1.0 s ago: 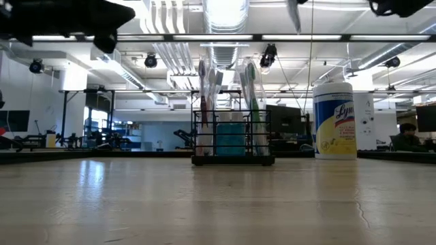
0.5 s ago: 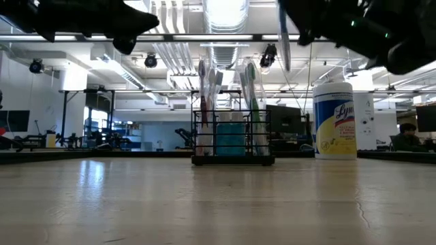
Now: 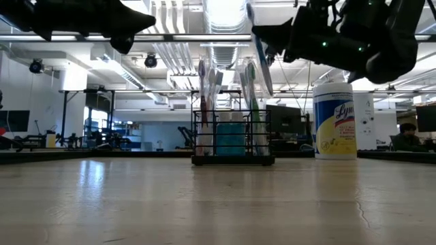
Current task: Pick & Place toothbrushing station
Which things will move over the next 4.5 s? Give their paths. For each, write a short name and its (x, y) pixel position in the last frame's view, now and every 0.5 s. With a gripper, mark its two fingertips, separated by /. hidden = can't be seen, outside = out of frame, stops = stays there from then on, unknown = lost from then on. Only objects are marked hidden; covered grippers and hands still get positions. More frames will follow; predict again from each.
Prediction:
blue toothbrush in clear wrapper: (260, 50) (255, 65) (243, 82) (244, 89) (245, 96) (247, 103) stops
robot's left gripper: (152, 18)/(151, 17) (151, 19)/(150, 18) (150, 22)/(150, 21) (150, 22)/(150, 21) (150, 22)/(150, 21) (150, 22)/(150, 21) (150, 22)/(149, 21) (124, 21)/(123, 21) (113, 37)/(113, 37) (107, 51)/(107, 51)
robot's right gripper: (253, 30)/(253, 30) (247, 46)/(247, 46) (237, 64)/(237, 64) (235, 76)/(236, 76) (236, 82)/(236, 82) (236, 74)/(238, 77) (242, 51)/(245, 57) (282, 24)/(281, 27) (312, 13)/(312, 13) (327, 46)/(327, 46)

